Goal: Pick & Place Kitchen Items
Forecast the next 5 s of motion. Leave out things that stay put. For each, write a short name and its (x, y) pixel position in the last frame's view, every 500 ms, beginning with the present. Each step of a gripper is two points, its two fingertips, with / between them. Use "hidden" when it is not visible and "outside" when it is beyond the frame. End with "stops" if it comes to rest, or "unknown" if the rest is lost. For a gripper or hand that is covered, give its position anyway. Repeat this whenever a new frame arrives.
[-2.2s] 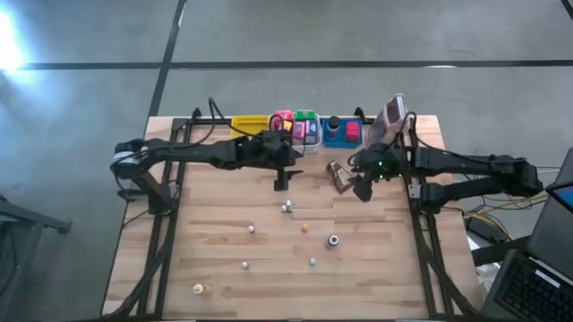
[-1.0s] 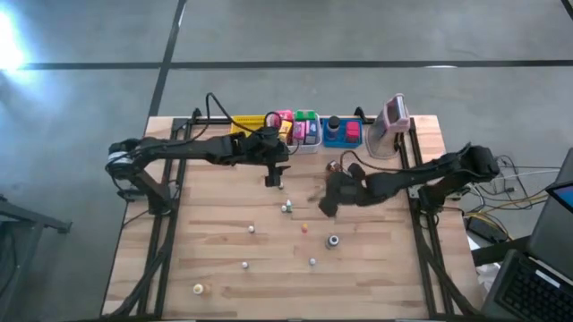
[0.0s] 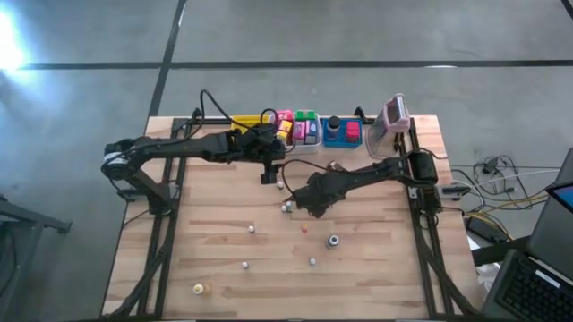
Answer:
robot's left gripper: (285, 149)/(286, 164) (285, 149)/(286, 164) (285, 150)/(286, 164) (284, 151)/(285, 165) (284, 152)/(284, 167) (279, 148)/(280, 163) (271, 149)/(271, 164) stops
robot's right gripper: (325, 197)/(335, 186) (333, 192)/(343, 184) (338, 185)/(346, 178) (345, 181)/(345, 181) (352, 168)/(352, 168) (350, 133)/(350, 133) (352, 127)/(352, 127) (347, 130)/(347, 130) (350, 124)/(350, 124) (350, 121)/(350, 121) (350, 119)/(350, 119)

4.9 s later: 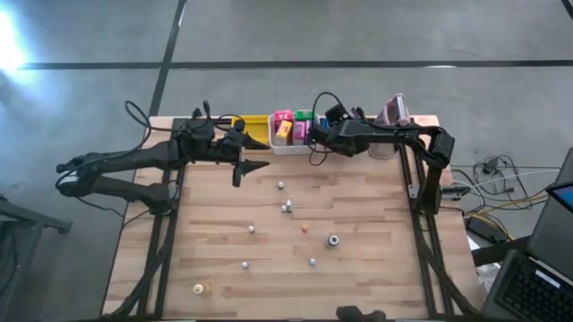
robot's left gripper: (270, 148)/(270, 163) (270, 148)/(270, 163) (270, 148)/(270, 163) (270, 149)/(270, 163) (268, 151)/(269, 166) (247, 150)/(248, 165) (243, 154)/(245, 167) (238, 147)/(242, 160) (241, 156)/(243, 167) (240, 156)/(243, 167) (243, 167)/(244, 183)
robot's right gripper: (350, 120)/(350, 120) (350, 124)/(350, 124) (350, 125)/(350, 125) (349, 129)/(346, 125) (346, 125)/(342, 117) (336, 140)/(337, 135) (362, 155)/(362, 154) (389, 149)/(389, 148) (413, 146)/(413, 146) stops

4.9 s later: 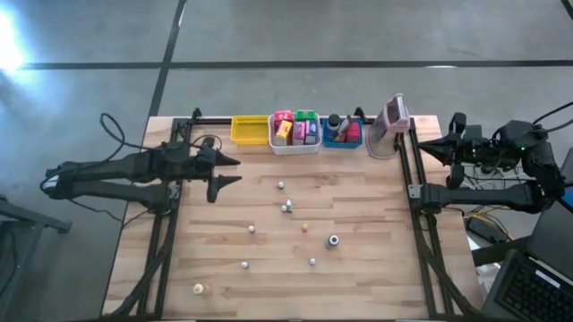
robot's left gripper: (240, 164)/(242, 178) (248, 172)/(248, 188) (249, 174)/(250, 190) (251, 188)/(249, 204) (245, 199)/(242, 213) (230, 206)/(229, 219) (253, 179)/(255, 191) (265, 170)/(268, 186) (272, 166)/(276, 181) (274, 167)/(279, 181) (276, 168)/(283, 180)

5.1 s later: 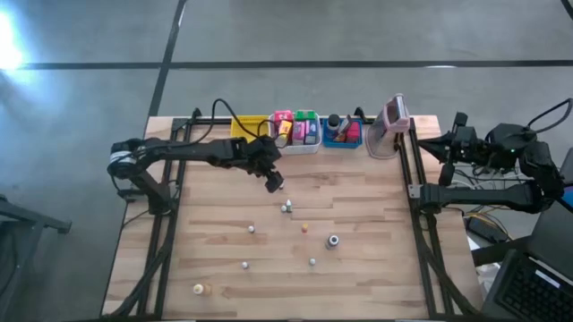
small dark bottle with white cap: (280, 185) hidden hidden hidden hidden hidden hidden hidden hidden (257, 128) (258, 128)
robot's left gripper: (275, 168)/(282, 179) (272, 169)/(282, 180) (274, 176)/(284, 187) (277, 177)/(285, 187) (277, 179)/(284, 186) (278, 180)/(284, 187) (279, 181)/(283, 185) (279, 181)/(282, 185) (268, 161)/(271, 165) (258, 129)/(261, 132) (256, 125)/(258, 128)

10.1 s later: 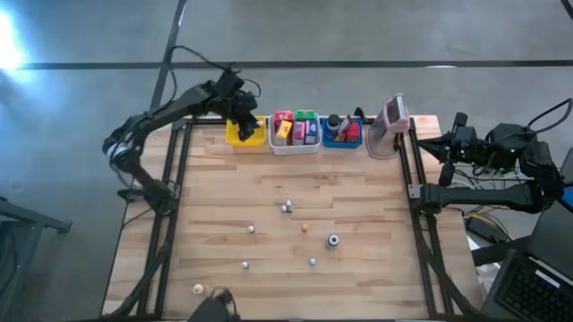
small dark bottle with white cap: (260, 123) (272, 159) (282, 171) (290, 181) (291, 184) (292, 185) (295, 188) (298, 193) (304, 194) stops
robot's left gripper: (258, 124)/(259, 127) (269, 162)/(269, 165) (283, 170)/(283, 174) (290, 182)/(291, 185) (288, 189)/(289, 192) (288, 190)/(289, 194) (295, 185)/(296, 194) (278, 170)/(283, 180) (281, 185)/(283, 197) (285, 199)/(286, 210) (283, 201)/(284, 212)

